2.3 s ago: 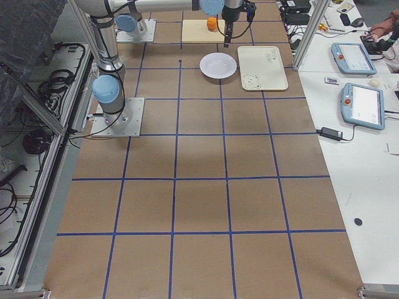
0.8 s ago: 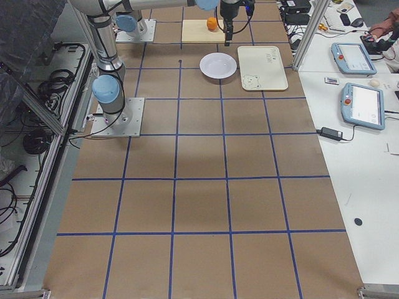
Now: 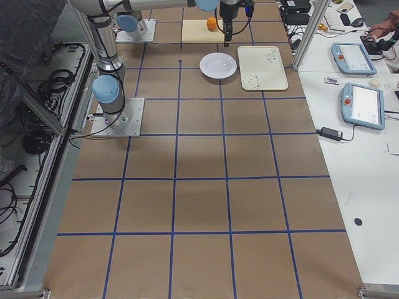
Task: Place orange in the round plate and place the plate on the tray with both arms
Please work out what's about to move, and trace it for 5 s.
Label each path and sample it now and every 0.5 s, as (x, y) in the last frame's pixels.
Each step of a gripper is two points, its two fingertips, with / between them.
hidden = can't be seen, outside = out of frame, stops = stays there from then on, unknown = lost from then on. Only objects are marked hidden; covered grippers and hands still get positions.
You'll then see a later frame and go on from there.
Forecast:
orange: (212, 24) (212, 24) (212, 24) (212, 24) (215, 26) (217, 27) (218, 34) (217, 49) (217, 64) stops
robot's left gripper: outside outside/(214, 4) (215, 13)/(213, 21) (216, 17)/(212, 25) (214, 20)/(211, 27) (218, 18)/(215, 25) (220, 30)/(220, 37) (217, 52)/(219, 57) (218, 60)/(220, 66) (219, 33)/(222, 40) outside/(213, 7)
robot's right gripper: (225, 34)/(226, 47) (226, 35)/(227, 47) (226, 36)/(227, 48) (225, 36)/(226, 49) (225, 37)/(226, 49) (225, 37)/(226, 49) (225, 37)/(226, 50) (225, 38)/(225, 50) (225, 38)/(225, 50) (224, 39)/(225, 52) (223, 41)/(223, 55)

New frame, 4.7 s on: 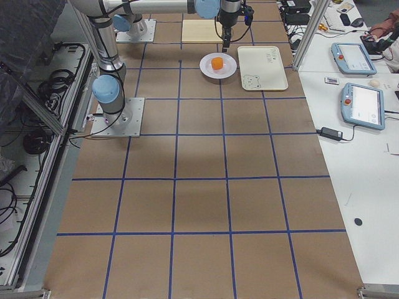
robot's left gripper: (217, 17)/(219, 25) outside/(213, 5) outside/(214, 2) outside stops
robot's right gripper: (224, 39)/(224, 52) (224, 43)/(224, 58) (219, 49)/(222, 65) (215, 55)/(214, 71) (218, 61)/(216, 76) (219, 64)/(216, 78) (218, 66)/(215, 79) (217, 68)/(214, 79) (215, 69)/(213, 78) (214, 73)/(214, 75) (215, 69)/(215, 71)

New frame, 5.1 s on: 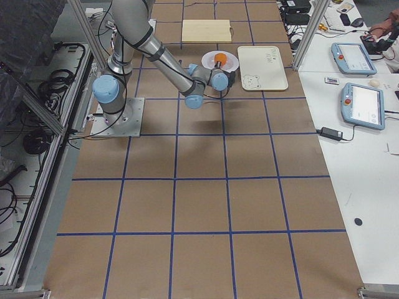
orange: (221, 59) (243, 53) (261, 51) (263, 55) (261, 58) (260, 60) stops
white round plate: (220, 62) (242, 57) (260, 55) (262, 59) (260, 63) (260, 65) stops
robot's right gripper: (216, 68)/(215, 70) (229, 60)/(228, 61) (255, 62)/(254, 64) (256, 68)/(256, 69) (254, 70)/(254, 71) (254, 69)/(252, 73) (259, 62)/(252, 77) (258, 58)/(251, 74) (238, 50)/(234, 64) (230, 47)/(227, 59) (230, 46)/(226, 59)

